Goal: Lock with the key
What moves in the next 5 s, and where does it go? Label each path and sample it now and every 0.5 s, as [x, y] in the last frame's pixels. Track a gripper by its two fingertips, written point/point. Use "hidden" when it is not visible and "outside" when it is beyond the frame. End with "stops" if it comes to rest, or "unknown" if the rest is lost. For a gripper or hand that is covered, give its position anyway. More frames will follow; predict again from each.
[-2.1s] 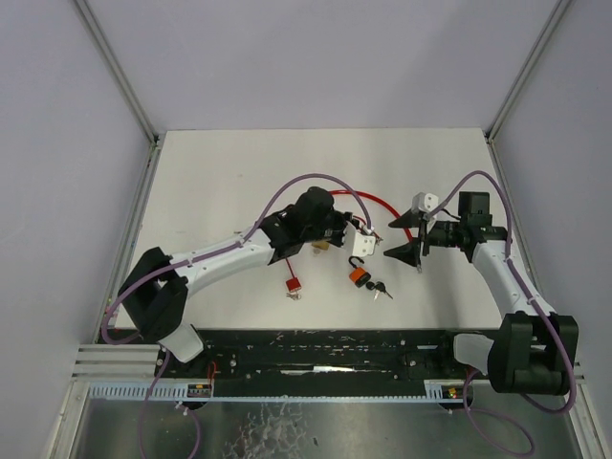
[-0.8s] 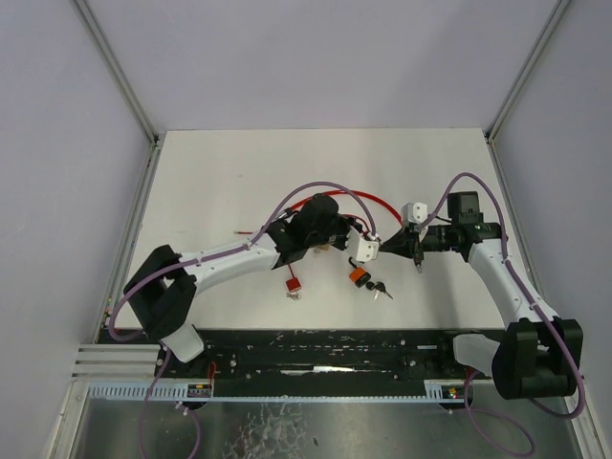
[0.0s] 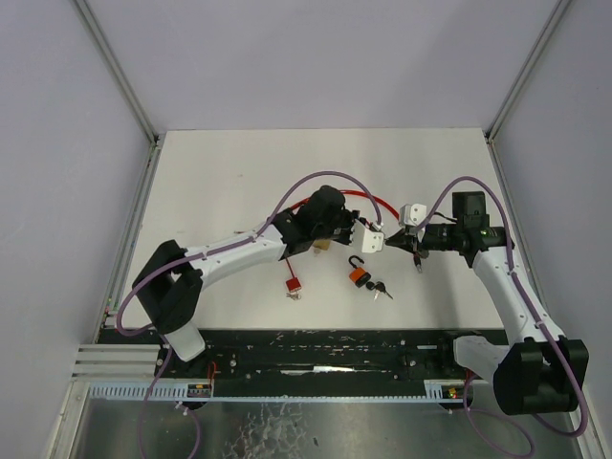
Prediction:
robot's left gripper: [354, 220]/[353, 221] [350, 219]/[350, 221] [349, 218]/[348, 219] [348, 219]/[348, 220] [348, 219]/[348, 221] [348, 221]/[348, 223] [349, 229]/[349, 231] [357, 241]/[357, 242] [356, 241]/[356, 242] [356, 242]/[356, 243] [361, 241]/[360, 242]
robot's right gripper: [385, 242]/[385, 242] [388, 243]/[388, 239] [385, 242]/[386, 235] [377, 236]/[379, 230] [376, 237]/[377, 232] [380, 233]/[380, 232] [382, 236]/[382, 236] [391, 235]/[391, 235] [390, 239]/[390, 239] [389, 240]/[389, 240] [394, 238]/[394, 238]

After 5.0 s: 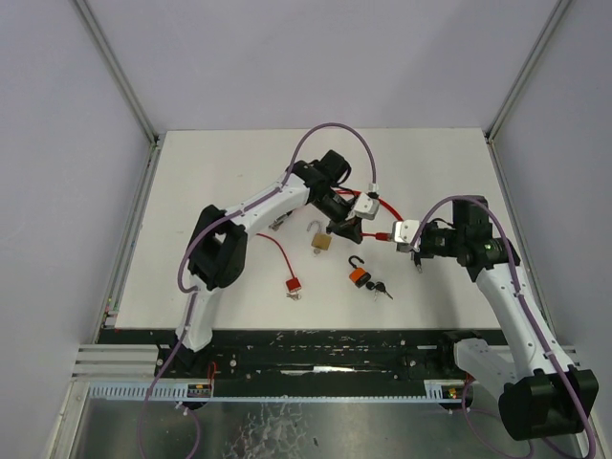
robot's left gripper: [361, 241]/[361, 242] [361, 241]/[361, 242] [363, 239]/[363, 241] [350, 239]/[349, 240] [354, 236]/[354, 237] [354, 237]/[354, 238] [354, 237]/[354, 238] [353, 237]/[353, 238] [357, 236]/[357, 237] [358, 236]/[358, 237] [351, 229]/[351, 230]
robot's right gripper: [395, 237]/[395, 237] [396, 238]/[396, 238] [400, 235]/[400, 235] [398, 245]/[404, 217] [385, 243]/[388, 227] [385, 238]/[387, 231] [385, 236]/[385, 235] [386, 236]/[386, 236] [391, 236]/[391, 236] [393, 236]/[393, 236] [397, 237]/[397, 237]

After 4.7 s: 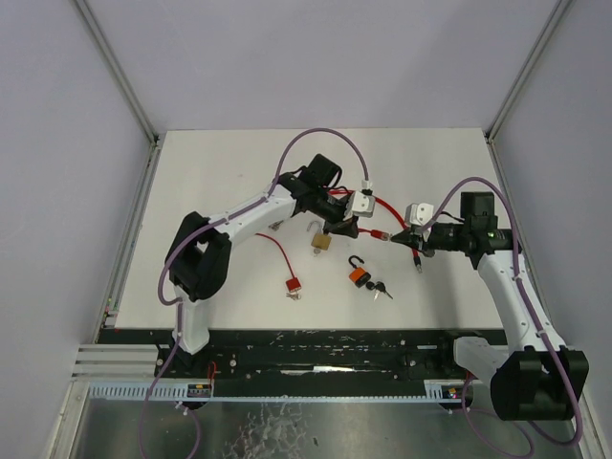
red cable padlock: [363, 230] [356, 226] [362, 225] [363, 225] [363, 225] [363, 223] [367, 255] [371, 264] [372, 264] [370, 266] [368, 252]
small silver keys: [387, 237] [381, 233] [387, 233] [386, 234] [384, 235] [387, 232] [393, 260] [398, 264] [399, 263] [397, 263] hidden
robot's left gripper: [357, 234]/[356, 235] [349, 230]/[349, 231] [354, 228]/[354, 230] [354, 228]/[354, 230] [354, 228]/[354, 230] [353, 228]/[353, 229] [358, 265]/[359, 266] [366, 269]/[366, 271] [364, 277]/[364, 278] [363, 276]/[364, 277] [355, 247]/[361, 265]
robot's right gripper: [392, 238]/[392, 238] [397, 240]/[400, 227] [387, 240]/[389, 228] [384, 235]/[385, 230] [384, 231]/[384, 231] [387, 235]/[392, 220] [396, 264]/[399, 229] [394, 281]/[392, 248] [386, 272]/[385, 252] [386, 265]/[385, 258] [386, 263]/[386, 255]

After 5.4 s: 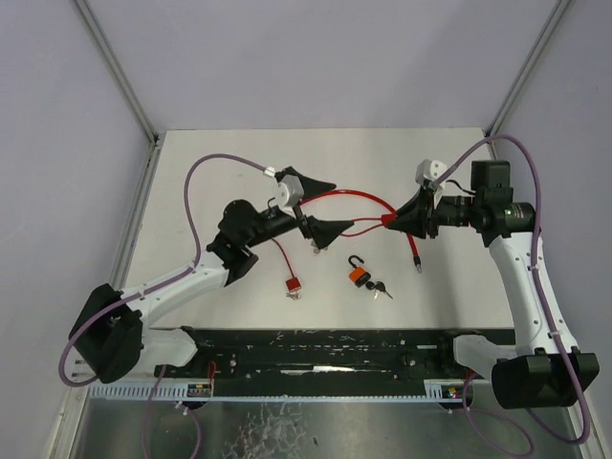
red cable padlock: [367, 226] [375, 234] [373, 237] [371, 241] [365, 244] [356, 247] [352, 250] stops
small silver keys: hidden hidden hidden hidden [394, 241] [385, 248] [381, 253] stops
robot's left gripper: [338, 188]/[355, 222] [356, 208]/[361, 237] [369, 231]/[372, 254] [374, 241]/[375, 253] [375, 250]/[375, 252] [362, 254]/[362, 255] [360, 256]/[359, 257] stops
robot's right gripper: [389, 225]/[390, 218] [395, 234]/[396, 228] [386, 241]/[387, 235] [384, 242]/[385, 236] [383, 246]/[385, 235] [387, 251]/[390, 234] [385, 255]/[386, 244] [381, 255]/[381, 250] [380, 256]/[380, 252] stops

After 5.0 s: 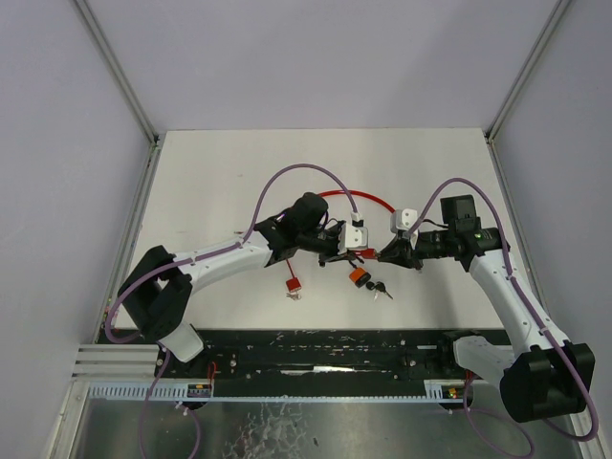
red cable padlock: [350, 252] [350, 252] [349, 252] [350, 252] [351, 252] [353, 252] [345, 248] [338, 248] [339, 252] stops
small silver keys: [378, 255] [378, 255] [378, 254] [378, 255] [380, 256] [383, 256] [373, 250] [366, 251] [369, 257] stops
robot's left gripper: [357, 259]/[357, 261] [357, 259]/[357, 261] [356, 260]/[356, 261] [357, 261]/[357, 262] [357, 261]/[357, 263] [359, 258]/[359, 259] [349, 251]/[349, 253] [342, 256]/[342, 257] [345, 259]/[345, 261] stops
robot's right gripper: [377, 259]/[377, 256] [377, 259]/[377, 255] [377, 261]/[377, 255] [377, 259]/[377, 253] [378, 260]/[378, 258] [383, 259]/[383, 257] [376, 252]/[376, 251] [385, 256]/[385, 248] [374, 252]/[376, 240] [369, 253]/[369, 249] [372, 253]/[373, 246]

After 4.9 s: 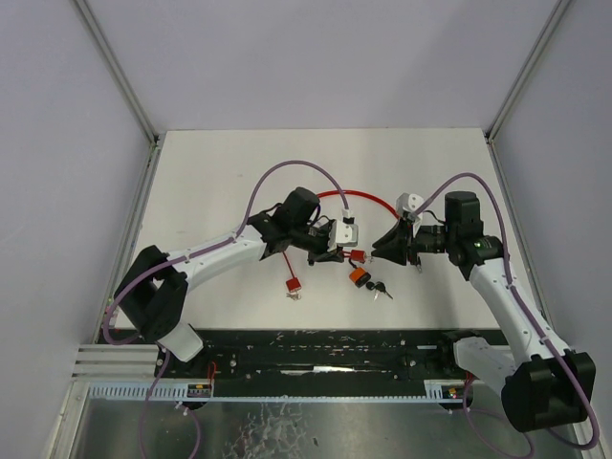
red cable padlock: [340, 253] [340, 253] [340, 255] [339, 256] [338, 252] [335, 246] [351, 237] [366, 227] [366, 221] [355, 215] [352, 214]
small silver keys: [369, 258] [369, 259] [369, 261] [368, 263] [378, 257] [395, 246] [410, 234] [425, 224] [426, 223] [426, 225] hidden
robot's left gripper: [345, 260]/[345, 262] [345, 260]/[345, 262] [344, 261]/[344, 263] [343, 263]/[343, 264] [343, 262]/[343, 263] [337, 251]/[338, 253] [365, 235]/[365, 236] [377, 230]/[378, 231] [377, 224]/[378, 225] [362, 210]/[363, 212] [377, 222]/[377, 223]
robot's right gripper: [372, 252]/[373, 246] [368, 256]/[368, 253] [367, 257]/[367, 257] [366, 260]/[366, 260] [369, 258]/[369, 258] [393, 243]/[393, 243] [427, 219]/[427, 219] [431, 216]/[431, 216] [429, 210]/[437, 211] [407, 210]/[420, 190] [379, 246]/[381, 223]

